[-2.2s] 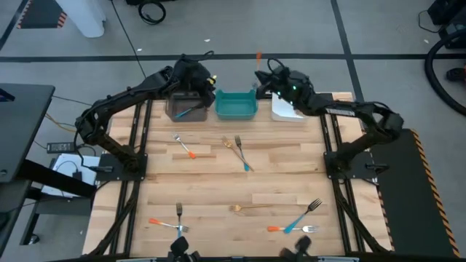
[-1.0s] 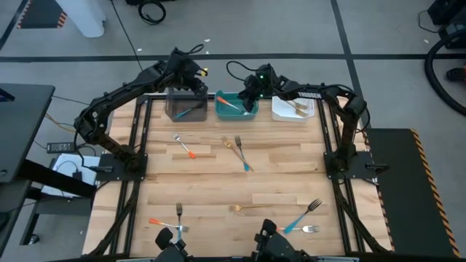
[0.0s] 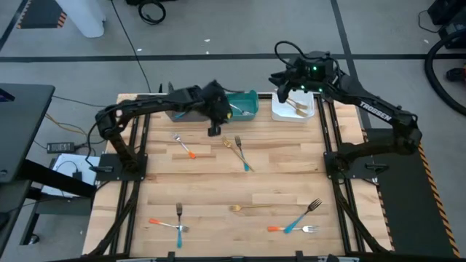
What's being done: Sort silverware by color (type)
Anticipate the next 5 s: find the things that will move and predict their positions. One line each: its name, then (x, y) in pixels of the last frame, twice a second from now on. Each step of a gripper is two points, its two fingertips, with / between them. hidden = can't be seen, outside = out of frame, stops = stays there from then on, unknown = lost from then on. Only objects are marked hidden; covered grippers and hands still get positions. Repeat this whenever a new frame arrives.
gold fork: (237, 154) (237, 154) (237, 154) (236, 150) (234, 143) hidden (253, 87) (261, 79) (260, 78) (263, 81) (272, 87)
robot's left gripper: (228, 119)/(228, 123) (237, 140)/(236, 144) (237, 147)/(236, 150) (236, 149)/(234, 152) (232, 152)/(232, 153) (237, 122)/(237, 122) (255, 88)/(255, 88) stops
robot's right gripper: (269, 79)/(271, 76) (267, 92)/(270, 89) (268, 93)/(270, 90) (268, 93)/(270, 90) (268, 93)/(270, 90) (276, 95)/(277, 91) (268, 91)/(269, 88) (255, 84)/(257, 81) (257, 88)/(259, 85) (257, 83)/(259, 80) (258, 75)/(259, 74)

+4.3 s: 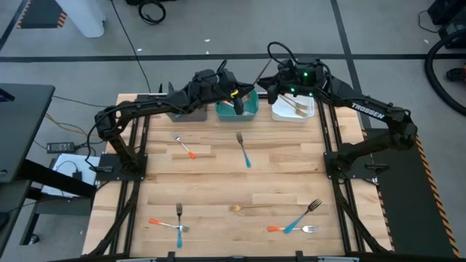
gold fork: (259, 78) (268, 85) (278, 91) (287, 98) (289, 101) stops
robot's left gripper: (254, 87)/(254, 87) (254, 89)/(255, 89) (253, 88)/(254, 90) (240, 84)/(242, 86) (226, 100)/(228, 103) (218, 111)/(219, 113) (205, 130)/(207, 133) (216, 133)/(217, 136) (206, 157)/(207, 161) (197, 176)/(200, 178) (180, 199)/(184, 200)
robot's right gripper: (258, 82)/(260, 80) (258, 76)/(260, 74) (259, 75)/(260, 74) (284, 75)/(285, 75) (291, 97)/(292, 95) (291, 99)/(292, 97) (292, 97)/(295, 95) (297, 108)/(300, 107) (302, 122)/(304, 120) (303, 132)/(304, 129) (302, 138)/(303, 134)

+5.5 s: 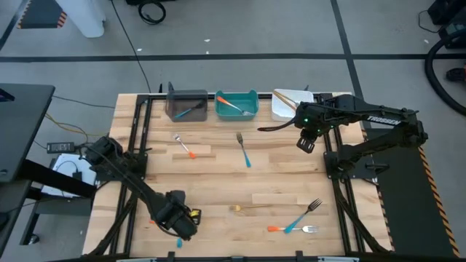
blue-handled fork: (179, 225) (179, 225) (180, 224) (182, 222) (182, 182) (182, 133) (182, 95) (186, 104) (189, 111) hidden hidden
robot's left gripper: (180, 216)/(184, 216) (179, 220)/(183, 220) (180, 220)/(182, 220) (184, 219)/(185, 219) (201, 175)/(201, 175) (194, 112)/(195, 113) (185, 89)/(185, 90) (187, 93)/(188, 93) (188, 95)/(190, 97) (208, 119)/(210, 121) (218, 157)/(219, 159)
robot's right gripper: (301, 137)/(303, 134) (301, 137)/(303, 134) (300, 136)/(302, 133) (300, 136)/(301, 133) (290, 133)/(291, 129) (281, 126)/(283, 122) (279, 118)/(281, 115) (281, 117)/(283, 115) (281, 122)/(284, 120) (290, 162)/(291, 158) (311, 200)/(311, 196)

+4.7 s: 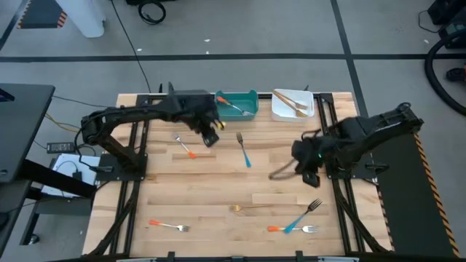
blue-handled fork: (303, 216) (303, 216) (303, 216) (303, 216) (303, 216) (302, 216) (301, 215) (295, 203) (278, 158) (265, 103) (258, 97)
robot's left gripper: (214, 134)/(215, 136) (217, 164)/(219, 167) (218, 169)/(219, 172) (218, 168)/(220, 171) (218, 167)/(220, 170) (218, 167)/(220, 170) (218, 167)/(220, 169) (220, 155)/(223, 157) (239, 129)/(241, 130) (245, 99)/(247, 101) (245, 93)/(247, 95)
robot's right gripper: (296, 175)/(296, 171) (315, 209)/(314, 205) (314, 222)/(312, 218) (311, 219)/(309, 215) (305, 217)/(303, 213) (304, 220)/(302, 216) (303, 218)/(301, 215) (300, 204)/(300, 204) (277, 152)/(277, 152) (267, 104)/(267, 104) (260, 99)/(260, 99)

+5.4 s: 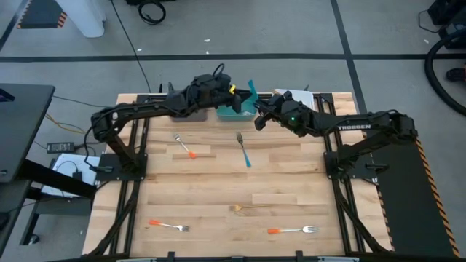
blue-handled fork: (256, 97) (255, 98) (254, 98) hidden hidden (192, 103) stops
robot's left gripper: (250, 92)/(252, 93) (250, 84)/(251, 85) (248, 82)/(248, 82) (197, 79)/(197, 79) (191, 88)/(191, 88) (192, 92)/(194, 95) (188, 123)/(190, 126) (182, 158)/(185, 162) (172, 194)/(173, 199) (174, 222)/(173, 227) (173, 223)/(172, 228)
robot's right gripper: (257, 100)/(258, 100) (256, 102)/(257, 102) (254, 103)/(256, 102) (260, 97)/(263, 95) (262, 95)/(265, 92) (264, 93)/(267, 90) (263, 105)/(266, 102) (265, 128)/(267, 125) (274, 151)/(276, 148) (275, 159)/(276, 155) (275, 161)/(276, 157)

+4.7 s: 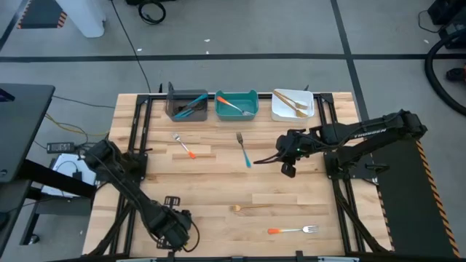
orange-handled fork: hidden hidden hidden hidden hidden (241, 132) (244, 93) (244, 86) (245, 81) hidden hidden
robot's left gripper: (174, 221)/(173, 226) (171, 224)/(170, 229) (172, 222)/(171, 226) (173, 222)/(173, 222) (201, 199)/(201, 199) (241, 133)/(241, 133) (245, 96)/(245, 96) (242, 91)/(243, 91) (233, 79)/(234, 80) (224, 71)/(226, 73) (222, 76)/(224, 78)
robot's right gripper: (275, 160)/(276, 157) (276, 161)/(276, 157) (276, 163)/(277, 159) (277, 164)/(277, 161) (275, 163)/(275, 160) (256, 138)/(257, 134) (249, 95)/(251, 93) (237, 86)/(238, 84) (245, 74)/(245, 74) (243, 85)/(243, 85) (238, 100)/(239, 99)

